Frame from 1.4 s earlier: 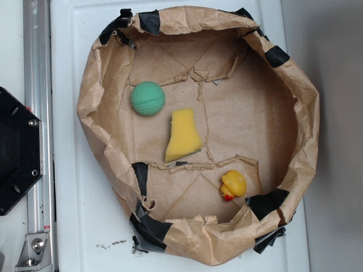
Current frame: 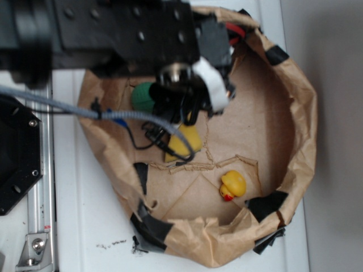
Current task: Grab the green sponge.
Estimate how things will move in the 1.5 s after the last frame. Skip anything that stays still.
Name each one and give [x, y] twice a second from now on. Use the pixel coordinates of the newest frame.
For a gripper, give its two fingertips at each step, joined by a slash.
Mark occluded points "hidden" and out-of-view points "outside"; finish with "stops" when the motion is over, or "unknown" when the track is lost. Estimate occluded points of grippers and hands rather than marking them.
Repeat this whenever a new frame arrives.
yellow sponge with green underside: [183, 136] [185, 137] [195, 140] [195, 137]
black robot gripper: [187, 118]/[192, 65] [182, 147]/[187, 97] [194, 152]/[197, 118] [195, 148]/[199, 122]

